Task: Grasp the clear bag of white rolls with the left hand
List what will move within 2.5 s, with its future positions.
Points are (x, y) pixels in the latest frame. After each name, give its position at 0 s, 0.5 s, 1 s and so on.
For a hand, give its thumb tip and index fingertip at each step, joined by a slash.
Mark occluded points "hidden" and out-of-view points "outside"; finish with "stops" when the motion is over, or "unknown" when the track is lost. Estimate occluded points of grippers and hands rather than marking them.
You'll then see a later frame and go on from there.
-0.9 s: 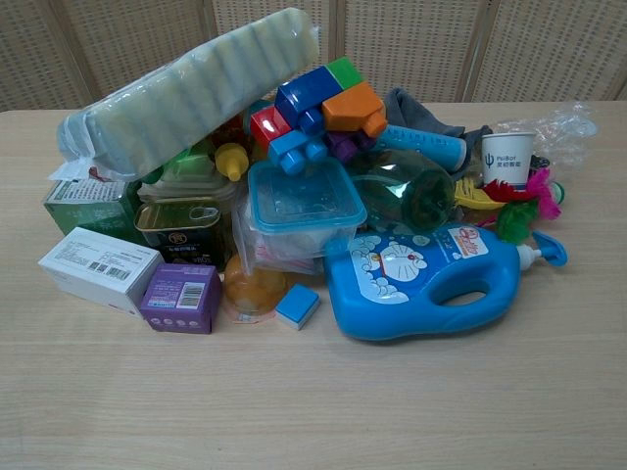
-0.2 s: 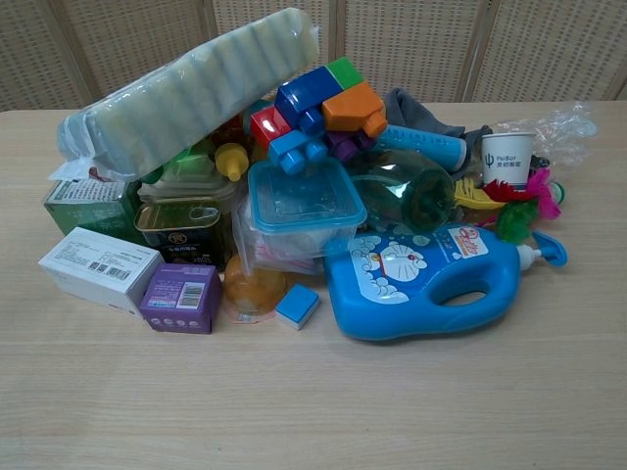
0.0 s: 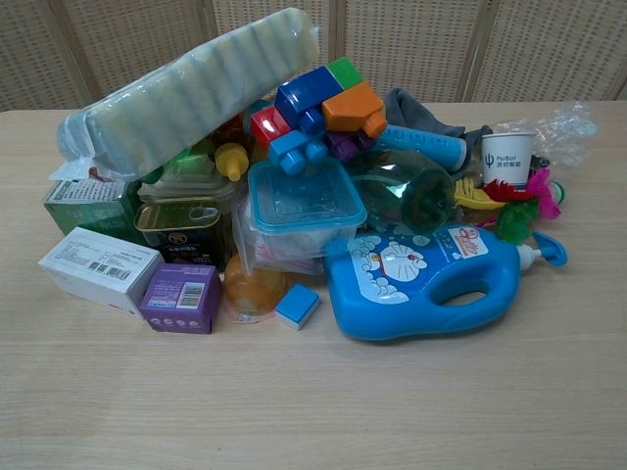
clear bag of white rolls: (188, 97) (188, 97) (199, 98) (188, 96) (145, 35) hidden
left robot hand: outside (58, 182)/(77, 69) (124, 201)/(145, 85) (116, 165)/(157, 75) (78, 88)/(100, 2) outside

